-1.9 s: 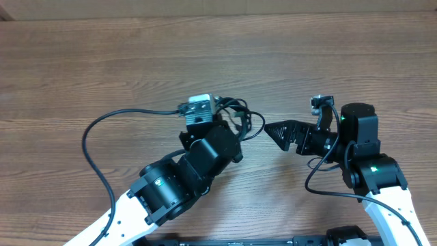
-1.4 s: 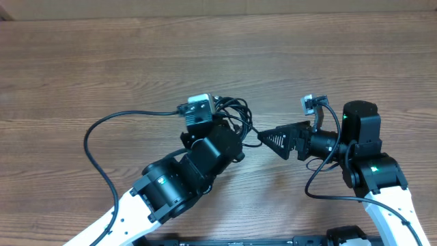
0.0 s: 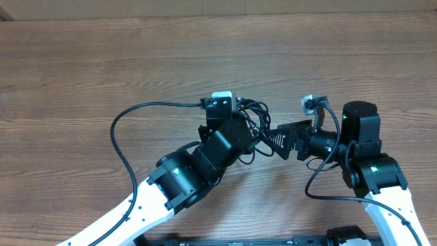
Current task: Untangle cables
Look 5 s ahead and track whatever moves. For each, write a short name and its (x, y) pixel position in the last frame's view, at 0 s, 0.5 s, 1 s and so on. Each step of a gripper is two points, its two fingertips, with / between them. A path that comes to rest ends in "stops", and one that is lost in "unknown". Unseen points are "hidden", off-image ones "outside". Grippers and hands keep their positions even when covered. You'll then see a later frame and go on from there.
tangled black cables: (253, 128) (254, 130) (257, 134) (253, 128) (246, 124) (244, 125) (254, 131) (257, 134) (240, 133) (253, 144) (262, 148)
robot's left gripper: (238, 116)/(239, 116) (241, 117)/(243, 117) (255, 118)/(257, 118) (247, 114)/(248, 114) (229, 110)/(231, 110) (230, 112)/(231, 113) (243, 115)/(245, 115) (249, 117)/(250, 117) (231, 112)/(233, 112) (248, 125)/(249, 126) (262, 132)/(263, 133)
robot's right gripper: (261, 135)/(277, 128) (267, 130)/(285, 129) (270, 129)/(289, 131) (269, 128)/(289, 132) (276, 125)/(298, 132) (258, 130)/(275, 126) (259, 131)/(278, 128) (277, 125)/(302, 136) (279, 127)/(305, 137) (276, 136)/(301, 133) (274, 139)/(298, 133)

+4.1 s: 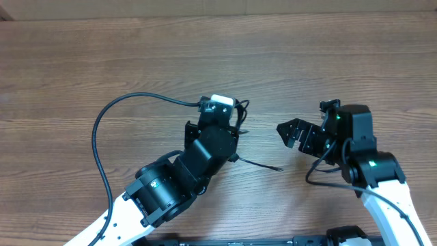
tangled black cables: (236, 133) (257, 147) (262, 149) (264, 152) (262, 145) (267, 154) (268, 161) (264, 157) (260, 153) (260, 155) (268, 165)
robot's left gripper: (224, 113)/(225, 114) (253, 128)/(254, 129) (265, 135)/(266, 136) (264, 136)/(265, 137) (256, 126)/(257, 126) (271, 137)/(272, 138) (283, 152)/(284, 153) (275, 152)/(276, 153) (263, 141)/(264, 141) (249, 142)/(250, 143) (270, 163)/(270, 165)
robot's right gripper: (280, 128)/(306, 137) (275, 137)/(299, 133) (274, 138)/(299, 133) (277, 137)/(303, 134) (279, 134)/(305, 133) (280, 135)/(306, 134) (282, 138)/(309, 139) (293, 141)/(322, 151) (291, 138)/(321, 144) (275, 156)/(301, 143) (269, 170)/(275, 156)

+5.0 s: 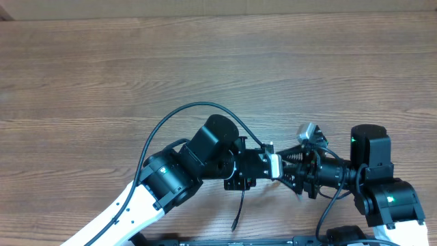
tangled black cables: (268, 165) (262, 153) (259, 139) (260, 134) (261, 132) (260, 133) (247, 149) (249, 156) (256, 159) (256, 156) (260, 152)
robot's left gripper: (270, 163)/(270, 165) (253, 128)/(267, 156) (194, 113)/(226, 125) (232, 138)/(255, 151) (246, 129)/(255, 128) (252, 125)/(252, 125) (236, 146)/(236, 146) (238, 153)/(238, 153) (247, 154)/(247, 154) (241, 151)/(241, 151) (236, 148)/(236, 148)
robot's right gripper: (269, 170)/(275, 156) (271, 155)/(271, 155) (275, 126)/(275, 126) (275, 123)/(275, 123) (275, 121)/(275, 121) (271, 124)/(275, 120) (264, 142)/(278, 122) (268, 157)/(278, 137) (271, 150)/(273, 146) (277, 141)/(277, 141) (289, 144)/(289, 144)

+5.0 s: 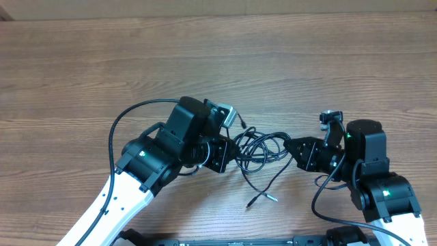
tangled black cables: (260, 152) (240, 144) (257, 165) (258, 160) (254, 158) (248, 157) (255, 160) (257, 163) (262, 153) (255, 150) (237, 155)
robot's left gripper: (236, 148)/(236, 148) (222, 137)/(222, 137) (243, 157)/(243, 157) (240, 147)/(240, 147) (228, 148)/(228, 148) (223, 146)/(223, 146) (246, 153)/(246, 153) (240, 155)/(240, 155) (236, 148)/(236, 148) (224, 148)/(224, 148) (213, 147)/(214, 147)
robot's right gripper: (289, 144)/(289, 144) (290, 151)/(311, 159) (271, 162)/(283, 147) (274, 160)/(275, 158) (299, 146)/(299, 146) (280, 152)/(297, 149) (270, 163)/(275, 157) (272, 161)/(272, 161) (295, 149)/(295, 149) (301, 158)/(301, 158) (282, 144)/(297, 148)

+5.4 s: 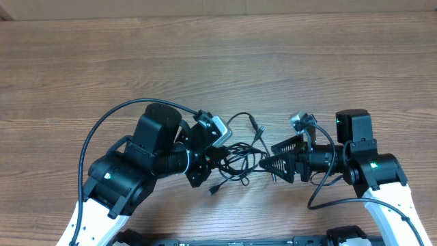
tangled black cables: (241, 159) (247, 165) (240, 186) (236, 198) (238, 197) (238, 197) (237, 197) (239, 196) (238, 179) (234, 152) (233, 139)
robot's left gripper: (227, 151)/(227, 152) (242, 149)/(242, 149) (239, 136)/(251, 160) (193, 156)/(224, 171) (190, 191)/(225, 194) (193, 212)/(224, 201) (194, 214)/(217, 201) (207, 206)/(212, 203) (232, 173)/(232, 173) (214, 123)/(214, 123) (217, 125)/(217, 126)
robot's right gripper: (261, 163)/(271, 150) (262, 168)/(263, 158) (264, 166)/(264, 166) (270, 154)/(294, 153) (275, 150)/(301, 155) (275, 151)/(302, 156) (275, 150)/(302, 155) (275, 150)/(302, 155) (275, 149)/(302, 155) (264, 157)/(284, 154) (259, 163)/(267, 149)

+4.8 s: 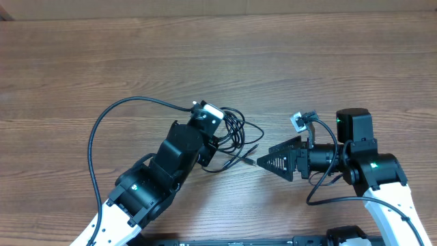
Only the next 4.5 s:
tangled black cables: (232, 136) (235, 144) (238, 153) (240, 156) (240, 152) (242, 151) (245, 151) (248, 150) (243, 138) (238, 128)
robot's left gripper: (207, 119)/(208, 119) (234, 139)/(234, 139) (233, 142)/(233, 142) (208, 141)/(209, 141) (217, 139)/(217, 139) (213, 133)/(213, 132) (228, 139)/(228, 139) (232, 141)/(232, 141) (217, 130)/(217, 130) (207, 119)/(207, 119)
robot's right gripper: (259, 162)/(269, 151) (261, 157)/(266, 146) (265, 158)/(265, 158) (266, 160)/(266, 160) (262, 160)/(273, 150) (260, 162)/(268, 149) (260, 158)/(268, 144) (265, 151)/(265, 151) (266, 161)/(266, 161) (261, 168)/(276, 155)

